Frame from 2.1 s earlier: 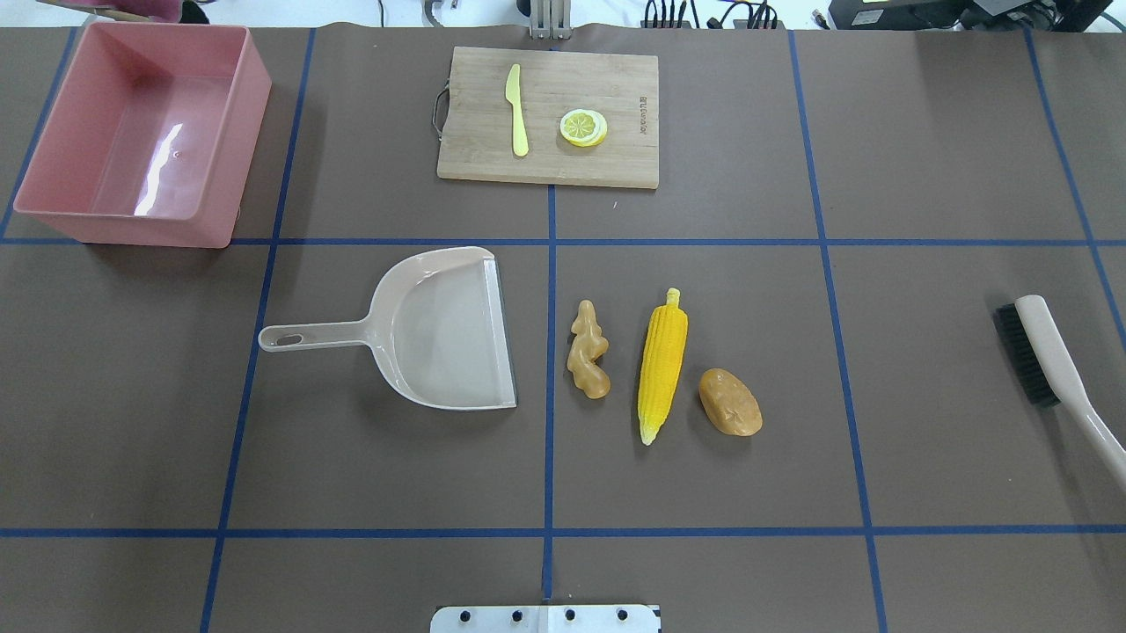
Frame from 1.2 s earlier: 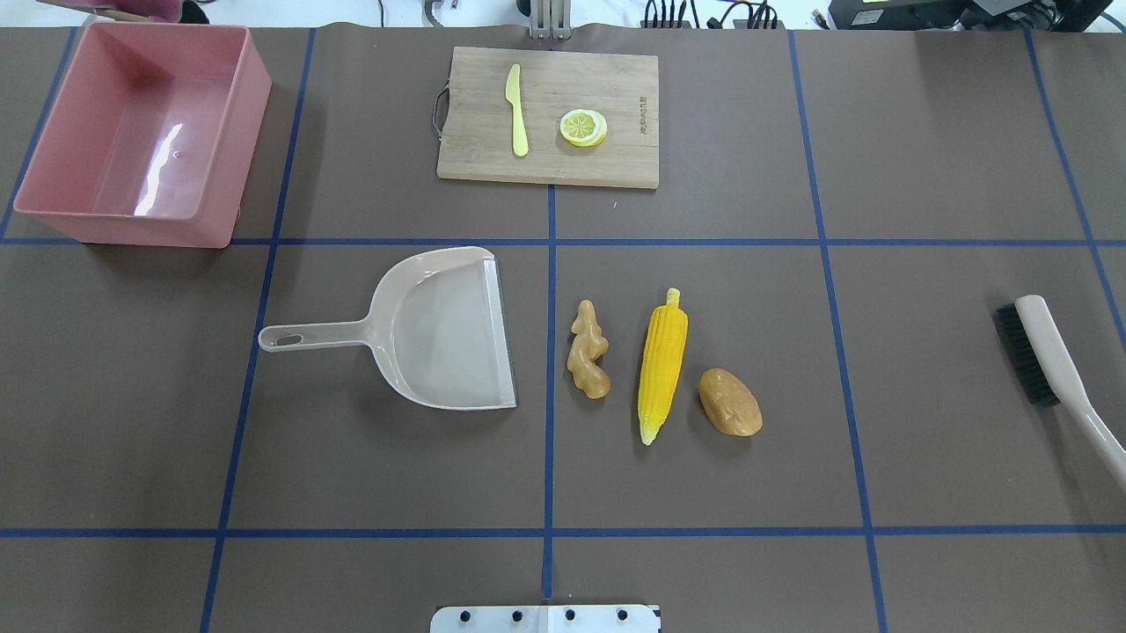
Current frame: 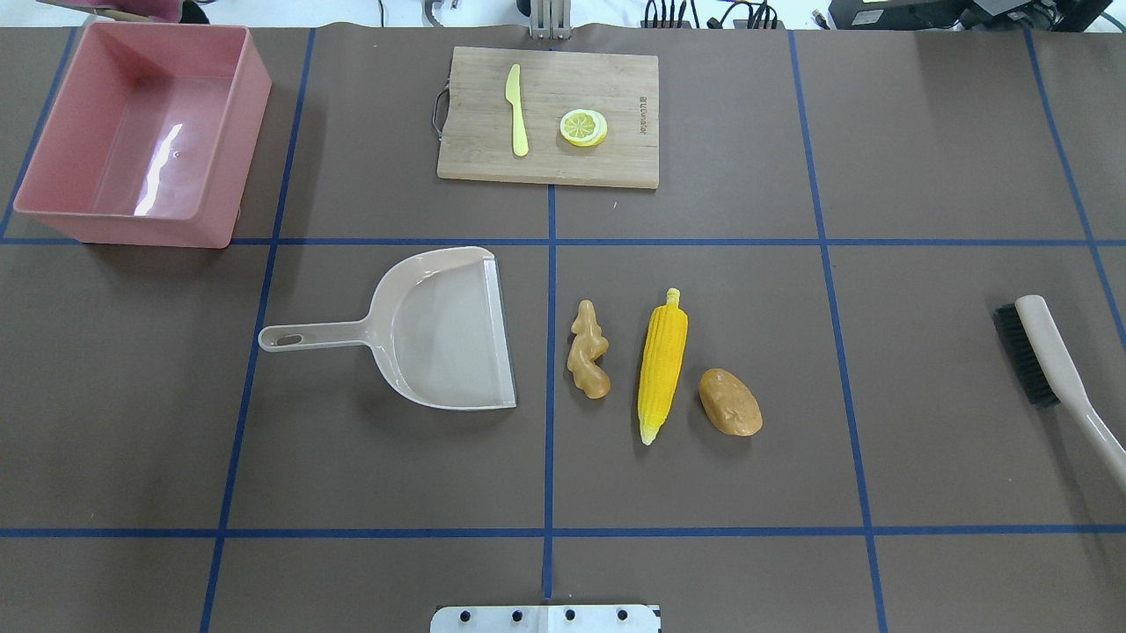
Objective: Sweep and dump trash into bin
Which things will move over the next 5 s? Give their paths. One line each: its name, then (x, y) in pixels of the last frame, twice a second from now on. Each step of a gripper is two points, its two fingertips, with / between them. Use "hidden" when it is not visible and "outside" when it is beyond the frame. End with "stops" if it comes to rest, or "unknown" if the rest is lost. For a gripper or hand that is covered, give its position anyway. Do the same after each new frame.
beige hand brush with black bristles: (1063, 378) (1063, 378) (1063, 378) (1063, 378) (1063, 378) (1063, 378) (1063, 378) (1064, 362) (1067, 338) (1049, 294) (1062, 260)
robot's left gripper: outside outside outside outside outside outside outside (23, 157)/(90, 187) (175, 243)/(224, 292) (245, 265)/(276, 331) (291, 264)/(306, 329)
robot's right gripper: outside outside outside (1120, 463)/outside (1104, 467)/outside (1078, 464)/outside (1079, 471)/outside (1086, 470)/(1109, 469) (1073, 444)/(1093, 443) (1054, 390)/(1073, 388) (1066, 351)/(1085, 351)

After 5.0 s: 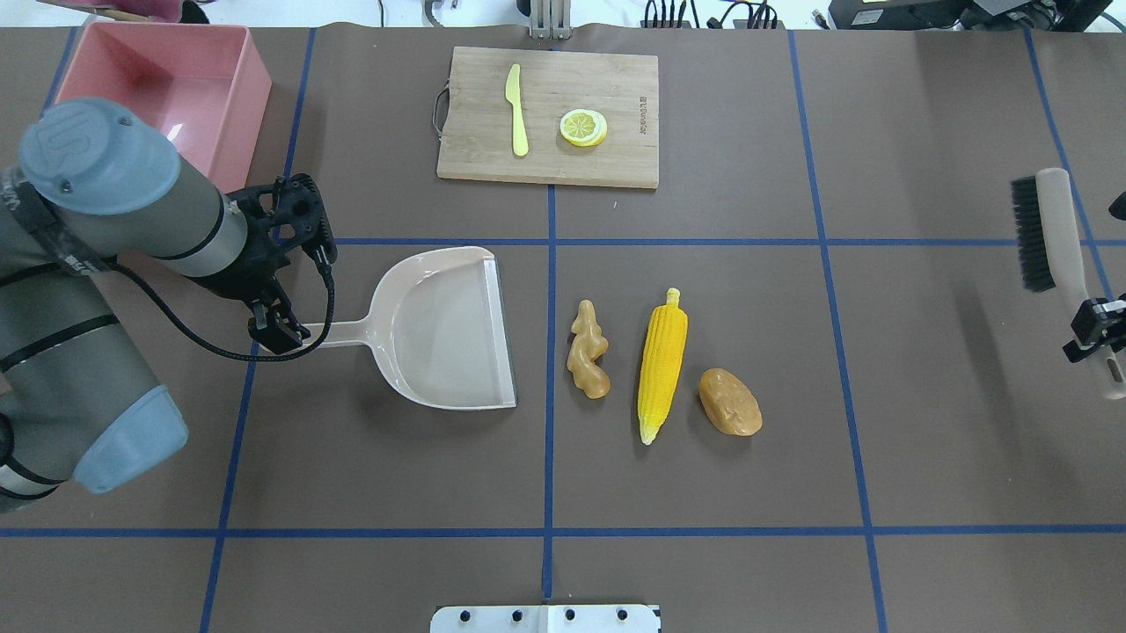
beige dustpan: (422, 329) (422, 329) (422, 329) (422, 329) (422, 329) (422, 329) (425, 332) (437, 327) (479, 322) (499, 340) (514, 370)
beige hand brush with black bristles: (1061, 262) (1075, 235) (1069, 263) (1043, 308) (962, 367) (914, 399) (859, 405) (826, 409) (798, 417) (776, 428) (730, 430)
brown potato: (728, 403) (728, 403) (728, 403) (728, 403) (728, 403) (728, 403) (728, 403) (728, 403) (726, 403) (713, 403) (676, 406)
robot's left gripper: (288, 264)/(305, 329) (315, 271)/(322, 334) (326, 289)/(332, 352) (320, 301)/(325, 363) (311, 324)/(315, 381) (317, 332)/(319, 383) (323, 357)/(323, 362) (337, 339)/(337, 340) (383, 334)/(383, 334) (403, 350)/(403, 351) (415, 369)/(415, 369)
robot's right gripper: (1063, 355)/(1082, 355) (1064, 334)/(1081, 336) (1054, 355)/(1069, 358) (1051, 410)/(1065, 414) (983, 474)/(997, 476) (939, 499)/(954, 499) (871, 499)/(888, 502) (841, 502)/(857, 503) (810, 511)/(825, 511) (786, 523)/(802, 524) (735, 522)/(752, 523)

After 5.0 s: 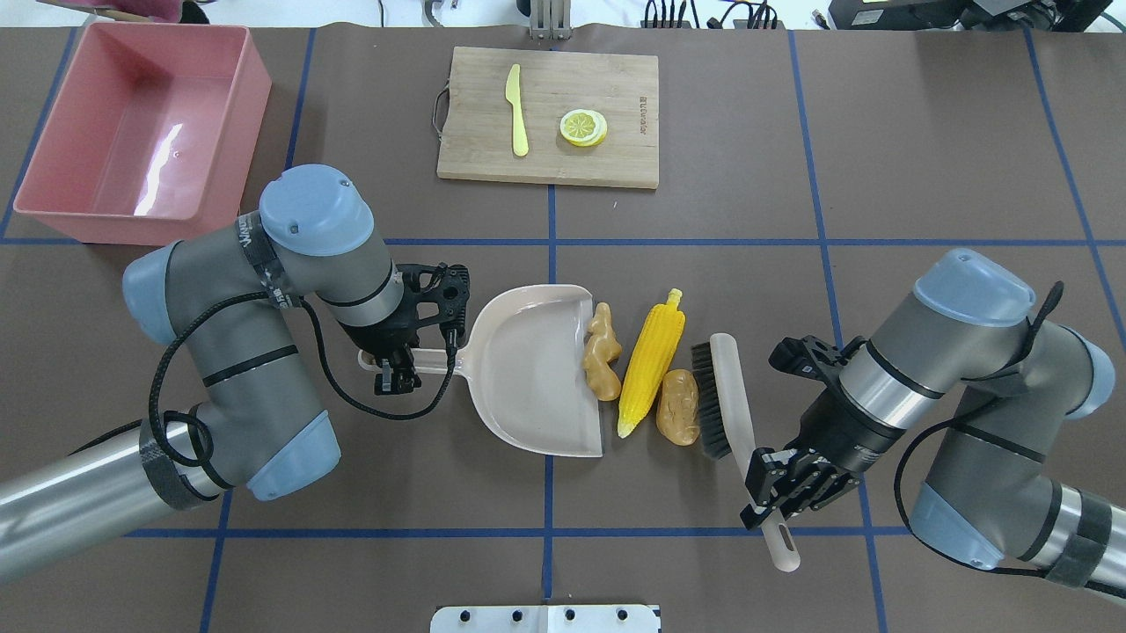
beige hand brush with black bristles: (734, 431) (697, 423) (654, 405) (625, 396) (626, 393) (627, 389) (638, 381) (686, 322) (712, 312) (698, 340) (673, 359)
ginger root: (602, 353) (589, 347) (557, 337) (529, 331) (524, 331) (520, 332) stops
yellow corn cob: (649, 362) (633, 354) (599, 340) (581, 322) (578, 322) (576, 323) (574, 324) (582, 329) (582, 327) (579, 327) (572, 331)
brown potato: (679, 406) (641, 408) (615, 395) (578, 387) (569, 387) (561, 388) (554, 389) stops
robot's right gripper: (739, 522)/(756, 524) (701, 513)/(718, 514) (654, 493)/(672, 494) (624, 483)/(642, 485) (602, 482)/(620, 484) (603, 481)/(622, 484) (628, 468)/(646, 472) (674, 404)/(691, 409) (706, 392)/(722, 396) (696, 432)/(711, 433) (667, 449)/(683, 449)

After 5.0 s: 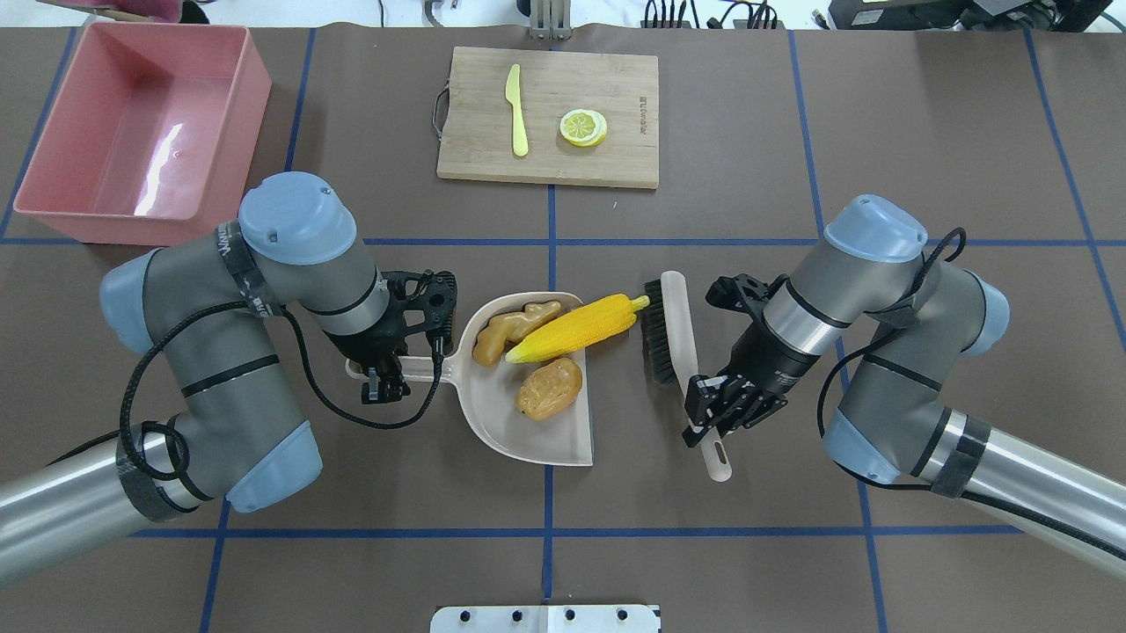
beige dustpan: (501, 378) (503, 380) (509, 372) (512, 357) (520, 341) (541, 301) (498, 210) (371, 106) (238, 50) (166, 7) (81, 0)
beige hand brush with black bristles: (677, 357) (633, 374) (623, 372) (657, 337) (715, 278) (829, 197) (929, 171) (986, 187) (1029, 200) (1037, 262) (998, 283)
ginger root: (512, 331) (515, 331) (519, 324) (522, 308) (528, 292) (538, 255) (489, 168) (355, 75) (217, 35) (134, 6) (35, 0)
yellow corn cob: (575, 329) (542, 353) (539, 352) (544, 338) (551, 319) (568, 279) (526, 187) (401, 83) (268, 28) (185, 2) (81, 0)
brown potato: (549, 389) (551, 395) (554, 391) (556, 378) (566, 360) (589, 317) (551, 232) (429, 138) (305, 84) (236, 41) (139, 23)
robot's left gripper: (404, 375)/(404, 375) (406, 373)/(405, 374) (413, 361)/(413, 362) (414, 348)/(414, 349) (422, 340)/(422, 340) (442, 327)/(442, 328) (403, 252)/(403, 253) (258, 155)/(258, 156) (117, 107)/(117, 107) (54, 86)/(54, 87) outside
robot's right gripper: (671, 447)/(686, 447) (637, 462)/(653, 462) (624, 460)/(641, 460) (655, 425)/(671, 426) (695, 362)/(712, 367) (790, 278)/(808, 286) (913, 263)/(929, 268) (982, 284)/(997, 284) (1055, 309)/(1073, 305) (1053, 355)/(1073, 354) (1007, 368)/(1026, 368)

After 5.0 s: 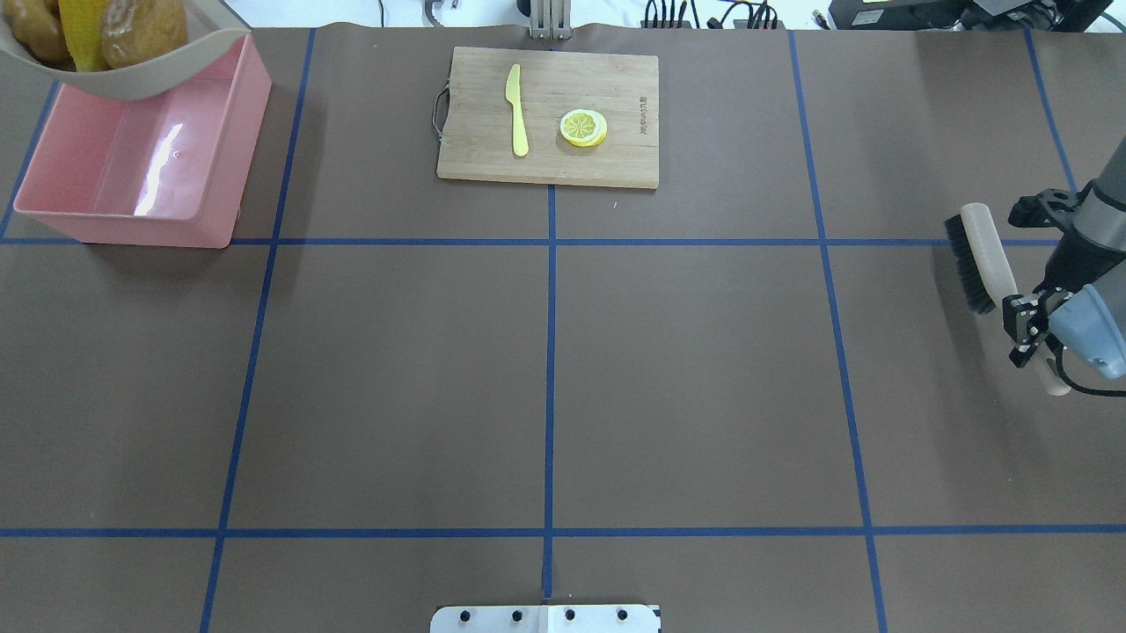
beige dustpan: (84, 0) (41, 0) (0, 0) (0, 13) (0, 50) (0, 83) (0, 110) (0, 136) (0, 134) (0, 88) (53, 48)
beige hand brush with black bristles: (996, 281) (1021, 299) (1047, 315) (1057, 306) (1046, 288) (1035, 281) (1024, 281) (1013, 281) (1016, 293) stops
ginger root: (37, 0) (18, 0) (0, 0) hidden hidden hidden hidden (132, 158) stops
yellow corn cob: (84, 0) (41, 0) (0, 0) hidden hidden hidden hidden (125, 79) stops
brown potato: (143, 23) (97, 19) (52, 17) (22, 39) (11, 78) (52, 103) (124, 116) (196, 130) (208, 133) stops
robot's right gripper: (1010, 367)/(1029, 366) (1015, 383)/(1034, 382) (1066, 401)/(1084, 399) (1078, 395)/(1096, 392) (1059, 374)/(1078, 372) (1046, 366)/(1064, 365) (1033, 367)/(1052, 367) (1021, 368)/(1040, 368) (1007, 363)/(1056, 363) (1026, 332)/(1089, 332) outside

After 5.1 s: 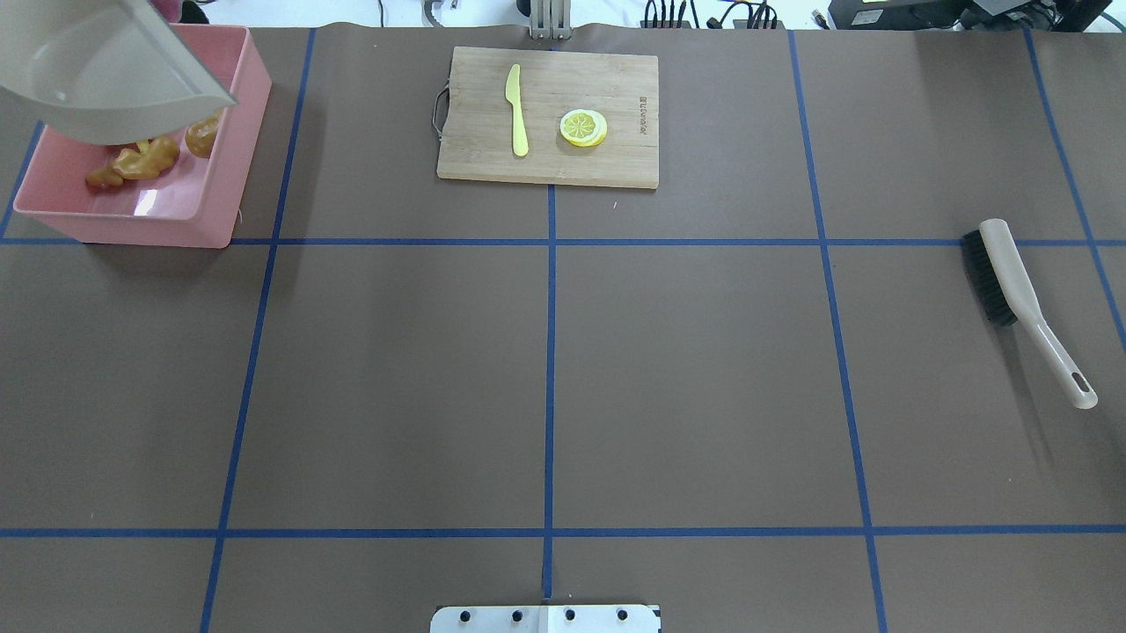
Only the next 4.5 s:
beige dustpan: (69, 42) (276, 163) (377, 268) (366, 301) (360, 315) (350, 323) stops
robot's left gripper: outside (172, 187)/(172, 188) (269, 256)/(269, 257) (261, 291)/(261, 292) (256, 310)/(256, 311) (252, 307)/(250, 320) (253, 276)/(240, 337) (228, 260)/(243, 315) (83, 186)/(133, 222) outside

